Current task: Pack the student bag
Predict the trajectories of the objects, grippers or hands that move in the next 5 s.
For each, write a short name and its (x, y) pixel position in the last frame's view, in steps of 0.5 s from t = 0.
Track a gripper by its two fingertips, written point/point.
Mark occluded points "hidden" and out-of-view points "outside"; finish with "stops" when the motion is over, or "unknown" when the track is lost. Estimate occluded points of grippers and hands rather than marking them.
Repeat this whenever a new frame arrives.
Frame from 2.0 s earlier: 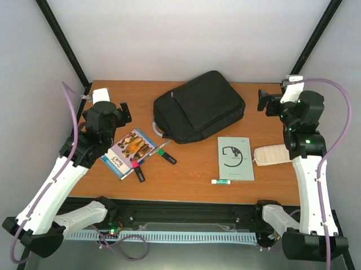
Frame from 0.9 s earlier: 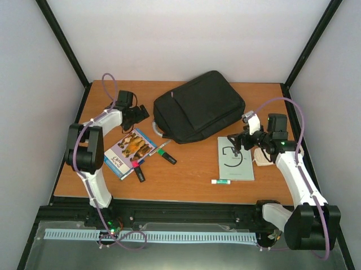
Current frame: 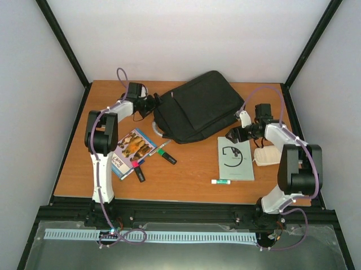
black bag: (199, 107) (204, 110) (208, 113) (206, 117) (201, 117) (200, 116) (200, 116) (199, 116) (195, 116) (191, 116) (190, 116)
cream pencil case: (274, 155) (274, 155) (278, 157) (281, 159) stops
silver-white pen: (160, 147) (161, 150) (161, 151) (157, 151) (150, 150) (146, 149) (148, 146) (149, 145) (149, 145) (149, 145) hidden
robot's left gripper: (153, 111)/(165, 102) (166, 122)/(179, 116) (178, 132)/(192, 128) (174, 149)/(189, 146) (161, 148)/(178, 143) (149, 148)/(166, 142) (151, 130)/(168, 123) (161, 125)/(177, 120) (162, 137)/(179, 132) (158, 139)/(175, 135) (162, 137)/(179, 138)
robot's right gripper: (226, 137)/(238, 133) (226, 129)/(237, 127) (230, 127)/(242, 125) (226, 128)/(238, 126) (221, 131)/(232, 128) (222, 131)/(233, 129) (222, 129)/(236, 126) (222, 138)/(236, 136) (214, 127)/(226, 125) (214, 120)/(228, 116) (237, 135)/(256, 127)

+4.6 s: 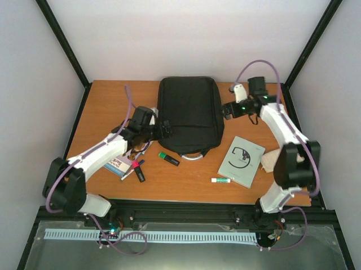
black bag: (190, 116) (190, 116) (190, 116) (190, 116) (190, 116) (190, 116) (188, 115) (185, 113) (185, 113) (184, 112) (182, 111)
pale green notebook: (241, 161) (241, 161) (241, 161) (241, 161) (241, 161) (241, 161) (233, 156) (229, 154) (229, 154) (229, 152) (228, 148)
cream pencil case: (281, 159) (281, 158) (281, 158) (281, 157) (281, 157) (281, 157) (280, 155) (279, 154) (281, 153) (286, 151) (286, 151)
robot's left gripper: (157, 134)/(174, 130) (163, 135)/(181, 135) (180, 119)/(201, 121) (193, 133)/(211, 136) (208, 150)/(224, 151) (211, 159)/(227, 158) (205, 162)/(221, 161) (201, 160)/(213, 159) (208, 156)/(214, 156) (212, 156)/(214, 156) (213, 156)/(214, 156)
robot's right gripper: (220, 113)/(236, 108) (243, 141)/(262, 132) (249, 162)/(266, 153) (254, 174)/(265, 168) (253, 180)/(265, 173) (248, 174)/(259, 168) (238, 161)/(248, 155) (244, 151)/(255, 148) (239, 155)/(249, 154) (236, 152)/(245, 153) (237, 147)/(243, 148)

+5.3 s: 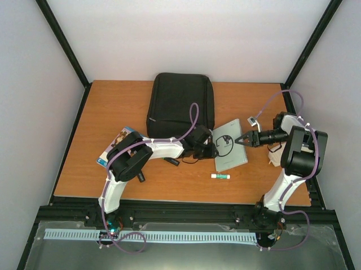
pale green notebook: (228, 145) (230, 146) (235, 141) (237, 117) (225, 112) (221, 112) (218, 111) (218, 112) (212, 116) (182, 123) (152, 131)
robot's left gripper: (212, 156)/(218, 155) (213, 156)/(219, 156) (211, 159)/(222, 158) (206, 140)/(222, 142) (187, 128)/(200, 131) (201, 127)/(210, 130) (209, 122)/(213, 124) (209, 120)/(210, 120) (204, 127)/(205, 127) (168, 134)/(172, 134) (146, 139)/(150, 139)
robot's right gripper: (235, 142)/(238, 143) (237, 143)/(239, 144) (241, 137)/(243, 138) (246, 113)/(248, 113) (236, 111)/(236, 111) (230, 111)/(230, 110) (231, 109)/(230, 109) (231, 110)/(230, 110) (231, 114)/(230, 113) (218, 128)/(225, 122) (192, 142)/(196, 132)

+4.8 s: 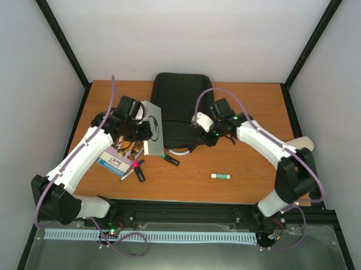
black bag: (181, 111) (181, 111) (181, 109) (181, 107) (182, 106) (183, 107) (188, 109) (197, 110) (206, 110) stops
pale green notebook: (152, 128) (151, 137) (157, 140) (162, 144) (173, 145) (184, 141) (189, 138) (192, 136) (194, 135) stops
robot's left gripper: (148, 135)/(152, 135) (145, 142)/(149, 142) (146, 145)/(149, 144) (149, 148)/(153, 148) (165, 153)/(168, 152) (176, 144)/(177, 142) (181, 140)/(183, 139) (179, 139)/(184, 136) (173, 141)/(183, 136) (175, 161)/(185, 154) (182, 157)/(189, 150)
robot's right gripper: (198, 141)/(203, 131) (187, 146)/(191, 135) (185, 143)/(189, 134) (188, 130)/(188, 130) (194, 99)/(194, 99) (193, 104)/(193, 103) (197, 115)/(197, 114) (202, 121)/(202, 121) (204, 126)/(204, 126) stops

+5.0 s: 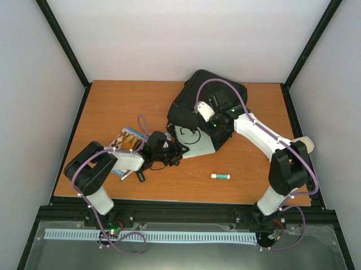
black bag: (207, 110) (206, 110) (206, 111) (204, 113) (202, 115) (200, 117) (194, 117) (188, 119) (195, 120) stops
pale green notebook: (195, 134) (195, 134) (196, 134) (198, 135) (201, 136) (201, 136) (195, 137) (192, 138) (202, 137) (202, 136) (203, 134)
robot's left gripper: (182, 157)/(189, 150) (190, 152)/(191, 150) (191, 151)/(192, 150) (192, 154)/(193, 152) (193, 154)/(194, 153) (189, 148)/(191, 147) (178, 149)/(186, 144) (168, 157)/(178, 151) (171, 154)/(181, 151) (196, 169)/(196, 169) (200, 162)/(200, 162)
robot's right gripper: (203, 126)/(203, 126) (203, 127)/(203, 127) (196, 138)/(202, 130) (193, 130)/(193, 130) (197, 123)/(197, 122) (197, 125)/(197, 125) (194, 126)/(194, 125) (193, 126)/(193, 126) (204, 125)/(204, 124) stops

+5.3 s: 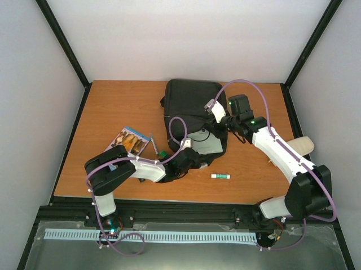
black bag: (195, 120) (201, 118) (204, 118) (204, 118) (204, 118) (204, 118) (204, 117) (204, 116) (204, 117) (206, 118) (207, 120)
pale green notebook: (203, 133) (205, 125) (206, 121) (206, 120) (206, 120) (206, 120) (206, 118) (205, 115) (206, 115) (207, 115) hidden
robot's left gripper: (198, 154)/(198, 154) (196, 144)/(196, 144) (202, 133)/(202, 133) (203, 143)/(203, 143) (209, 152)/(209, 152) (212, 144)/(212, 144) (211, 137)/(211, 137) (209, 138)/(209, 138) (199, 156)/(200, 155) (158, 148)/(167, 145) (126, 156)/(140, 144)
robot's right gripper: (205, 124)/(205, 123) (205, 124)/(205, 124) (205, 124)/(206, 123) (206, 123)/(206, 123) (205, 124)/(206, 124) (205, 124)/(205, 124) (205, 124)/(205, 124) (205, 124)/(205, 124) (207, 123)/(207, 123) (214, 133)/(214, 132) (208, 140)/(214, 131)

